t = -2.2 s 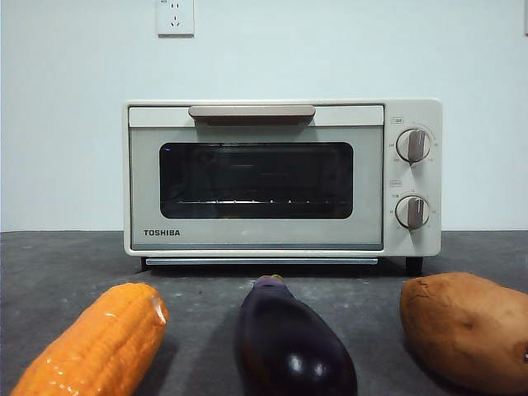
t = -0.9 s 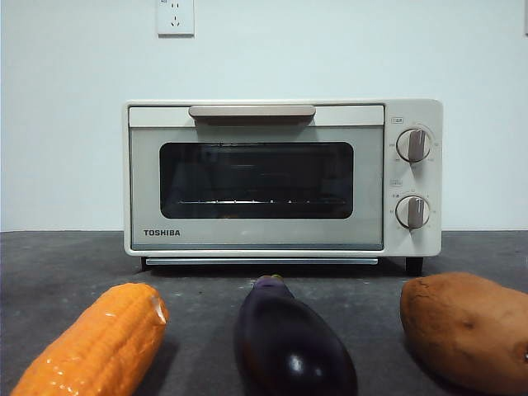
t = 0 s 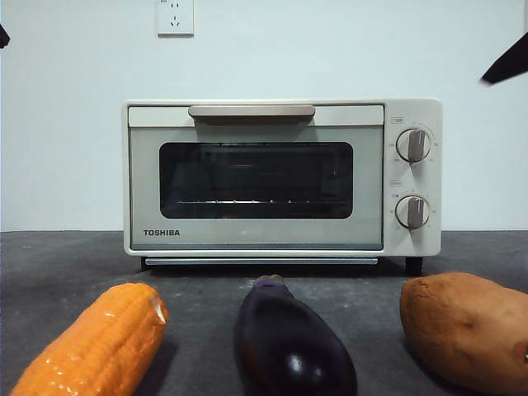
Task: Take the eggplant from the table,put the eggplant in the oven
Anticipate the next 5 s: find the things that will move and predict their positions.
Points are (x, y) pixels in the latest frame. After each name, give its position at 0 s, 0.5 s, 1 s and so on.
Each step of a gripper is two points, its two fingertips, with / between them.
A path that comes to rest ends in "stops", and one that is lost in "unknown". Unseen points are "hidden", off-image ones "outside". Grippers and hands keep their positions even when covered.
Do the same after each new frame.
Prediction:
purple eggplant: (292, 342) (292, 342) (307, 334) (373, 241) (433, 8) hidden hidden hidden (446, 22) (351, 95) (293, 160)
oven door with glass window: (257, 177) (257, 177) (257, 177) (257, 177) (257, 177) (257, 177) (255, 184) (251, 224) (249, 267) stops
left gripper: (3, 47)/(9, 40) (4, 49)/(10, 41) (2, 53)/(8, 46) (29, 49)/(34, 43) (145, 33)/(151, 28) (240, 86)/(245, 81) (238, 114)/(245, 110) (223, 122)/(233, 119) (149, 130)/(158, 127) (48, 174)/(56, 169) (24, 189)/(32, 182)
right gripper: (483, 82)/(526, 132) (273, 194)/(370, 222) (222, 330)/(321, 319) (253, 295)/(323, 285) outside outside outside outside outside (246, 142)/(254, 157) (253, 163)/(260, 180)

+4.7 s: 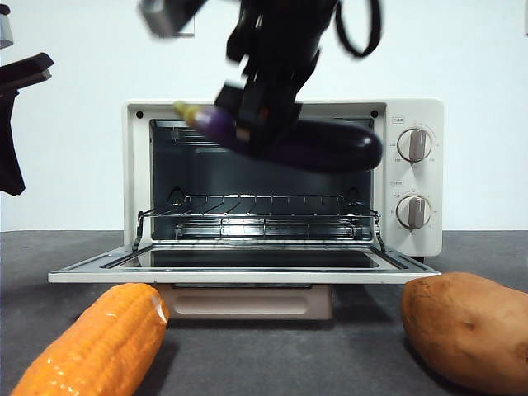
purple eggplant: (289, 143) (295, 171) (293, 181) (292, 188) (291, 189) (291, 189) (292, 189) (293, 184) (290, 176) (288, 177) (287, 181)
oven door with glass window: (249, 267) (249, 267) (249, 267) (249, 267) (249, 267) (249, 267) (251, 265) (254, 246) (255, 203) (257, 177) (257, 177)
left gripper: (16, 195)/(24, 189) (29, 185)/(36, 178) (28, 187)/(36, 181) (31, 199)/(38, 192) (45, 252)/(52, 245) (65, 310)/(72, 304) (78, 303)/(85, 295) (93, 276)/(99, 267) (117, 207)/(121, 200) (125, 130)/(128, 124) (84, 71)/(88, 65)
right gripper: (246, 142)/(254, 157) (257, 176)/(264, 194) (254, 183)/(260, 201) (248, 185)/(254, 201) (243, 181)/(250, 196) outside outside outside outside outside outside

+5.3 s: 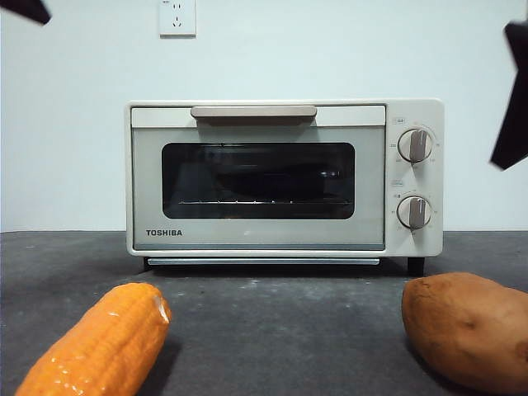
right gripper: (491, 162)/(502, 169) (457, 132)/(461, 140) (461, 132)/(465, 140) (461, 132)/(465, 140) (461, 132)/(465, 140) (461, 132)/(465, 140) (461, 131)/(466, 140) (462, 130)/(466, 138) outside outside outside

